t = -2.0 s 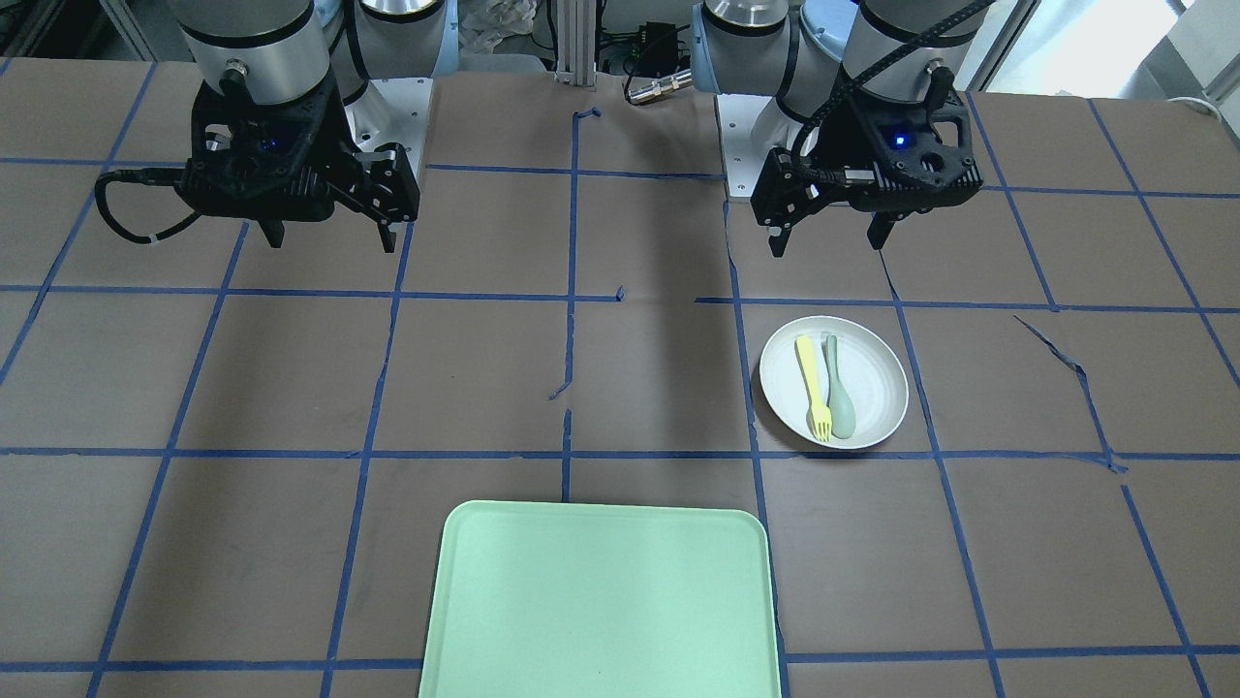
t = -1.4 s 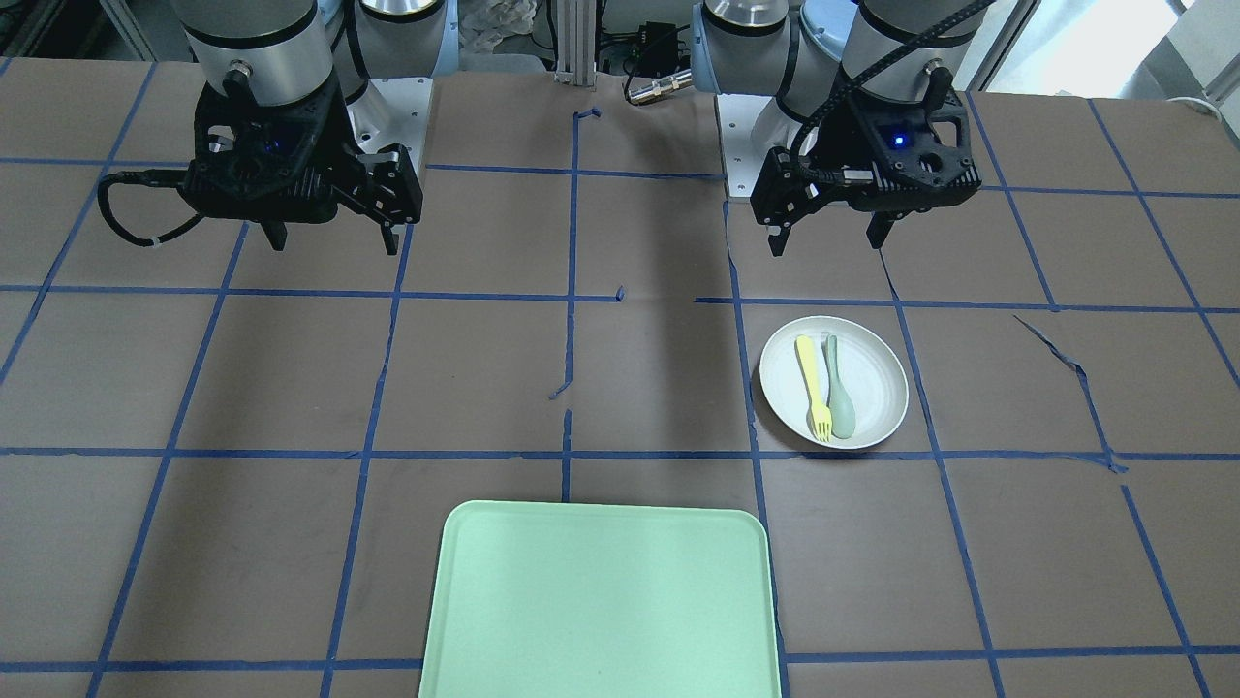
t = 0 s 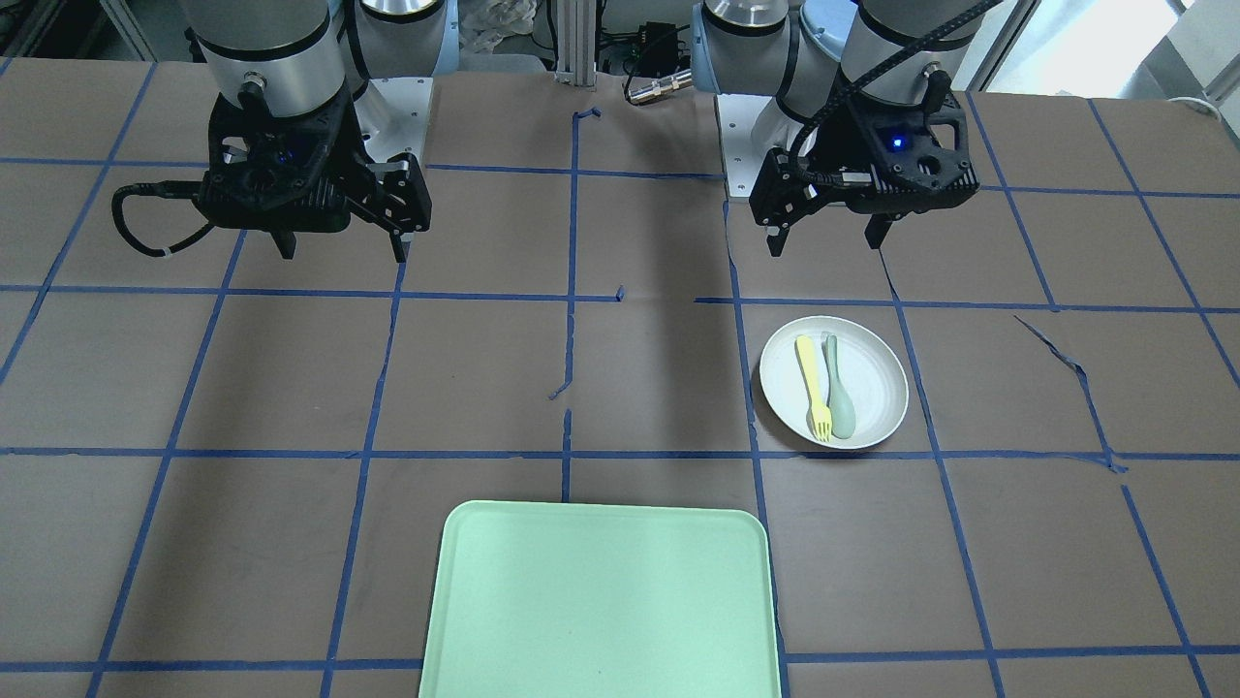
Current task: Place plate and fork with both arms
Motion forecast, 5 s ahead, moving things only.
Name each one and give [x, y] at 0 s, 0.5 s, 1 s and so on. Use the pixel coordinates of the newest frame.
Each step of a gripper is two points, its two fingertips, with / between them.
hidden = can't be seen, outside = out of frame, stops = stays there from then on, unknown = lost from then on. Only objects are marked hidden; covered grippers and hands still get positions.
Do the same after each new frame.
white round plate: [833, 382] [833, 382] [833, 382] [833, 382] [833, 382] [805, 417] [777, 452] [680, 550] [606, 617] stops
yellow plastic fork: [814, 388] [814, 388] [814, 388] [814, 388] [814, 388] [785, 423] [756, 457] [662, 556] [589, 628] stops
pale green spoon: [837, 386] [837, 386] [837, 386] [837, 386] [837, 386] [810, 418] [783, 450] [689, 544] [620, 613] stops
robot's left gripper: [865, 245]/[776, 252] [869, 269]/[782, 276] [922, 361]/[853, 368] [918, 365]/[866, 370] [901, 371]/[875, 373] [895, 375]/[890, 376] [864, 425]/[862, 425] [761, 548]/[758, 548] [690, 610]/[686, 610] [731, 596]/[682, 598] [828, 478]/[748, 482]

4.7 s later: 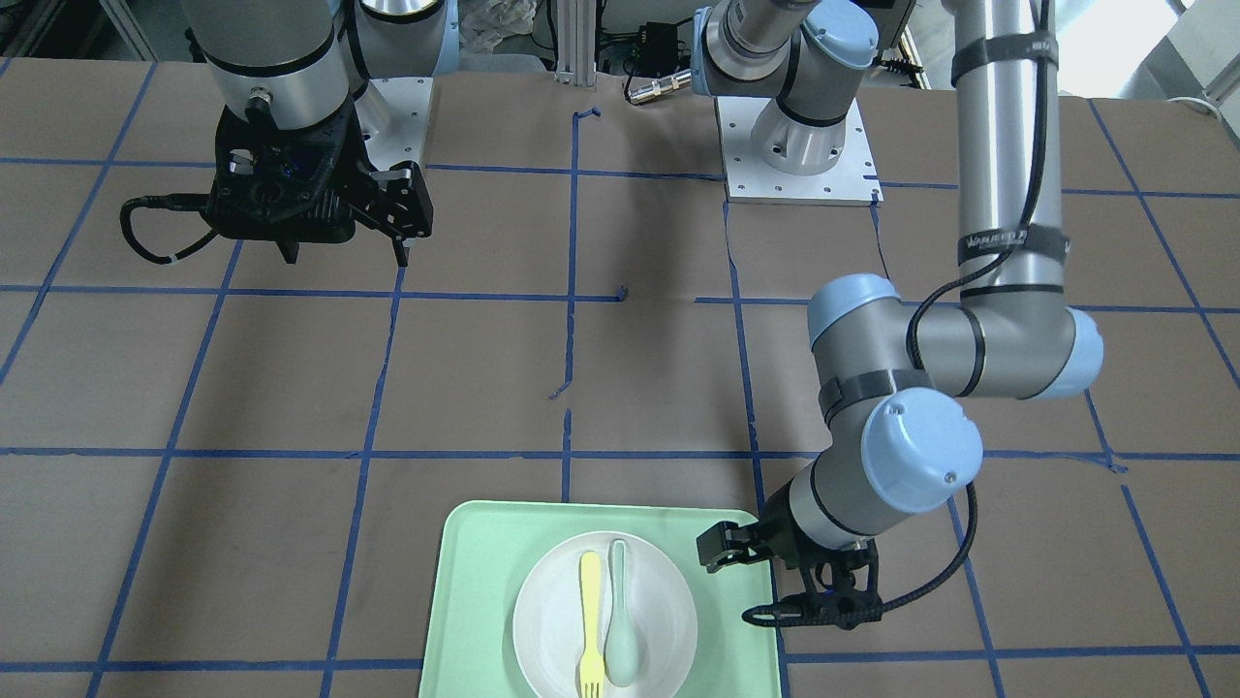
yellow plastic fork: [591, 628] [591, 628] [591, 628] [591, 628] [591, 628] [591, 628] [591, 628] [593, 629] [594, 630] [573, 631] [525, 634]
robot's left gripper: [780, 558]/[713, 561] [833, 411]/[751, 416] [811, 273]/[722, 272] [800, 250]/[709, 246] [796, 258]/[707, 255] [795, 260]/[707, 256] stops
robot's right gripper: [403, 264]/[302, 261] [403, 264]/[303, 261] [403, 269]/[303, 266] [465, 350]/[368, 354] [570, 524]/[479, 529] [594, 609]/[523, 613] [609, 603]/[563, 608] [598, 600]/[580, 602] [595, 600]/[585, 601] [579, 601]/[571, 602] [510, 598]/[502, 598]

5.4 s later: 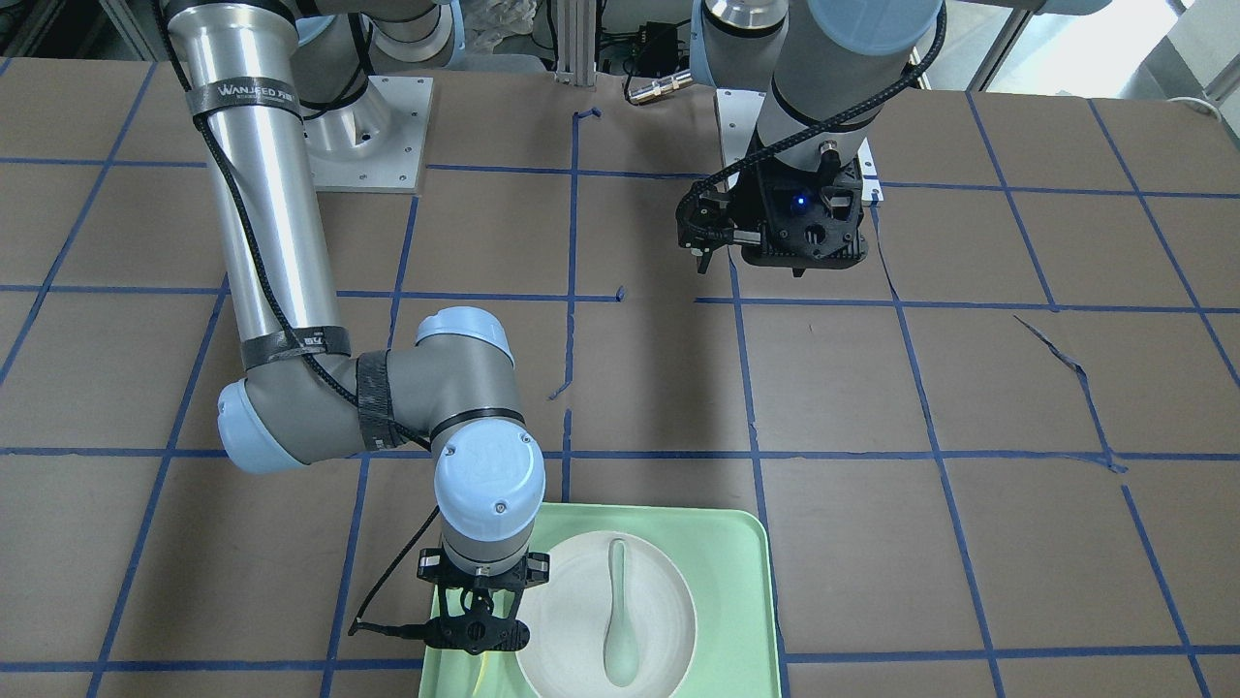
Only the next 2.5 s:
yellow plastic fork: [484, 636] [475, 629] [465, 622] [457, 617] stops
robot's right gripper: [492, 589]/[485, 589] [497, 576]/[448, 573] [456, 454]/[366, 444] [431, 304]/[334, 296] [430, 266]/[332, 262] [435, 256]/[337, 253]

